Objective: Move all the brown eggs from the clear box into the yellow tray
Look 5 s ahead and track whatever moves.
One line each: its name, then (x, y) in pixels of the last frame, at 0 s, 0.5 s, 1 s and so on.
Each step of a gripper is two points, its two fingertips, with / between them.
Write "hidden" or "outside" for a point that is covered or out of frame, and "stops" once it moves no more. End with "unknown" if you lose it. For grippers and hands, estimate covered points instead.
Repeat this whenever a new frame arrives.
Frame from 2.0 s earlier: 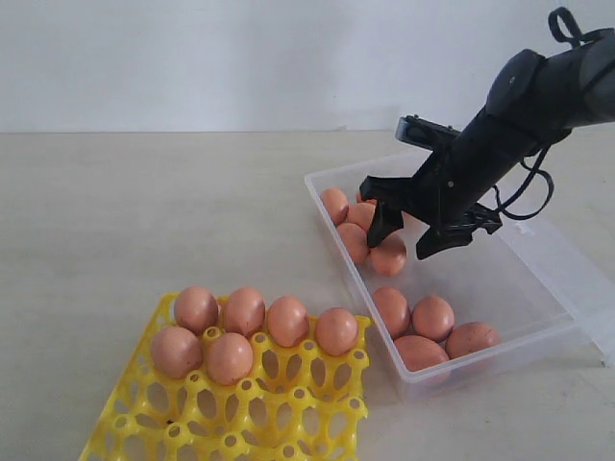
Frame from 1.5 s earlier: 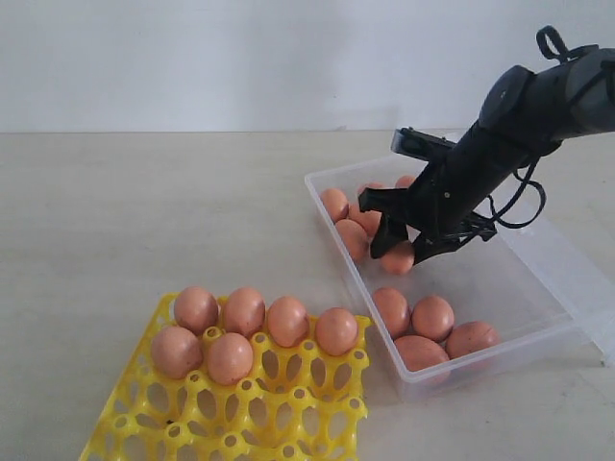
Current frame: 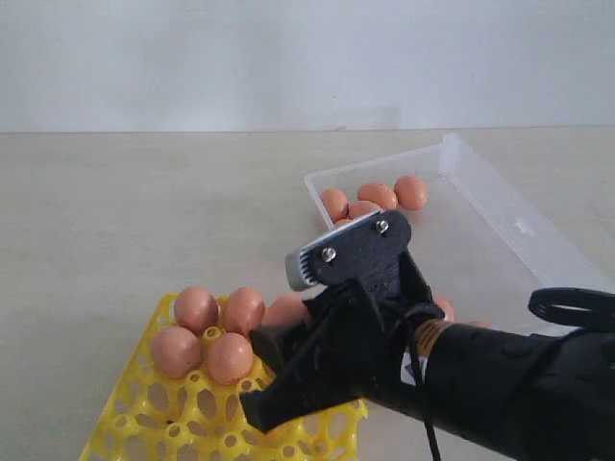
brown egg: (285, 321) (259, 299) (232, 278) (205, 256) (223, 256) (287, 322) (282, 343) (281, 345) (274, 353) (272, 362) (275, 369)
robot's right gripper: (259, 343)/(299, 317) (166, 134)/(211, 141) (170, 412)/(215, 375) (178, 279)/(222, 257) (144, 263)/(188, 237) (262, 346)/(298, 321) (256, 362)/(290, 336) (255, 363)/(290, 339) (245, 378)/(279, 349) (249, 389)/(282, 359) (244, 396)/(284, 358)

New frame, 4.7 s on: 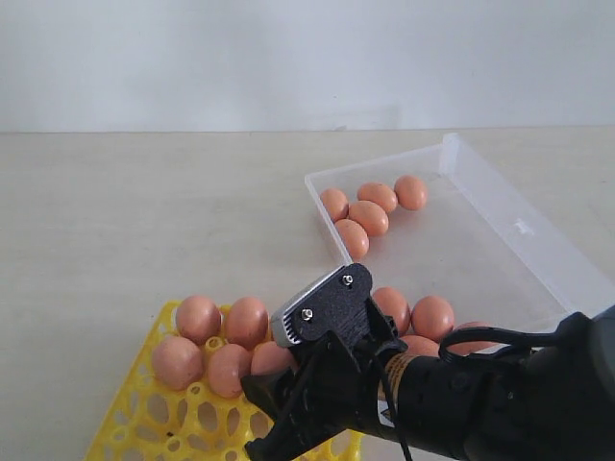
brown egg: (274, 366) (276, 371) (278, 376) stops
robot's right gripper: (249, 390)/(282, 359) (244, 396)/(285, 357) (216, 197)/(270, 158) outside (525, 53)/(557, 47) (523, 39)/(531, 64) (478, 91)/(478, 91) (442, 171)/(443, 171) (418, 277)/(464, 268) (412, 311)/(459, 306) (410, 325)/(448, 320)

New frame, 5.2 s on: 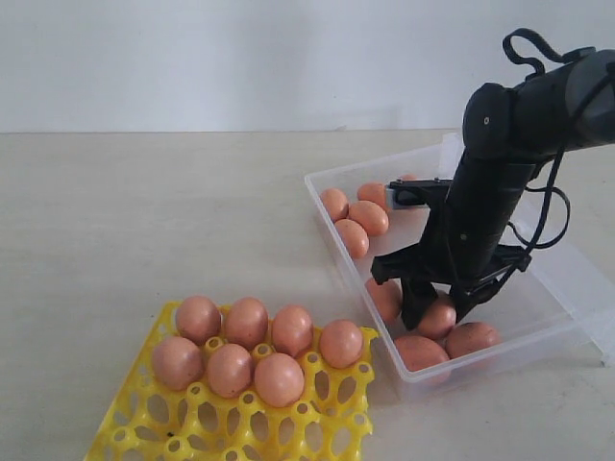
brown egg: (435, 317) (442, 290) (442, 242) (364, 228) (277, 297) (287, 341) (292, 364) (297, 387) (311, 354) (326, 361) (332, 378)
robot's right gripper: (410, 322)/(447, 317) (410, 285)/(445, 277) (428, 249)/(466, 243) (317, 201)/(353, 164) (260, 364)/(279, 306) (234, 286)/(273, 257) (276, 179)/(298, 178) (274, 429)/(287, 379) (291, 381)/(306, 334) (305, 391)/(319, 346) (307, 396)/(323, 346)

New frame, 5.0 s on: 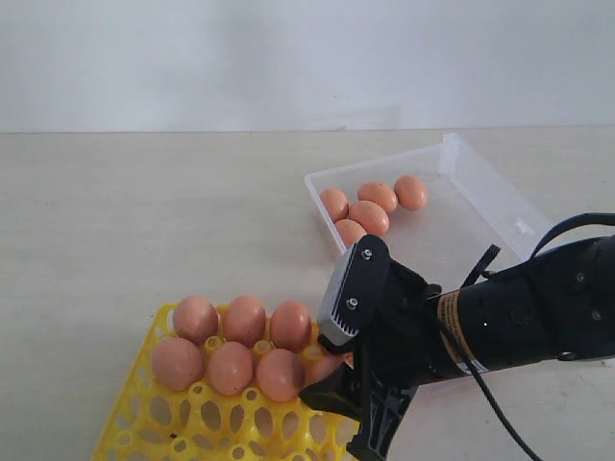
brown egg: hidden (383, 299) (383, 299) (383, 299) (383, 299) (386, 299) (395, 302) (399, 312) (401, 315) (401, 313) (406, 313)
robot's right gripper: (307, 396)/(323, 346) (293, 285)/(324, 239) (441, 151)/(491, 131) (374, 232)/(416, 222) (369, 265)/(411, 257) (363, 265)/(405, 259) (367, 285)/(408, 276) (367, 308)/(406, 298) (370, 313)/(399, 306) stops

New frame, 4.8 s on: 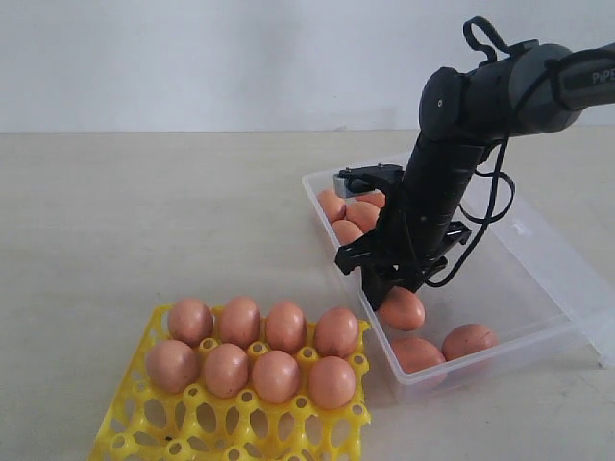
brown egg: (401, 308) (411, 317) (409, 307) (371, 239) (291, 121) (132, 253) (78, 376) (129, 382) (134, 397) (139, 407) hidden
robot's right gripper: (369, 305)/(396, 297) (381, 326)/(414, 310) (386, 326)/(413, 312) (357, 235)/(392, 232) (344, 124)/(390, 112) (10, 256)/(71, 229) (67, 431)/(108, 394) (108, 407)/(145, 368) (99, 410)/(136, 370) (118, 430)/(152, 388) (110, 435)/(152, 383)

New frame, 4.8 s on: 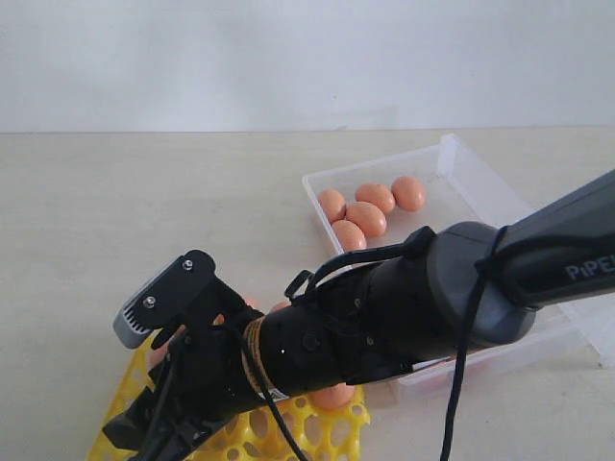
brown egg: (407, 193) hidden hidden hidden (407, 193) (408, 194) (409, 195) (409, 201) (439, 213) (512, 223) (409, 239)
robot's right gripper: (114, 435)/(155, 384) (111, 339)/(159, 286) (444, 207)/(462, 209) (370, 213)/(395, 207) (389, 157)/(416, 152) (389, 194)/(421, 186) (387, 198)/(418, 191) (387, 205)/(414, 198) (409, 213)/(441, 212) (484, 229)/(524, 230) (362, 222)/(386, 201)

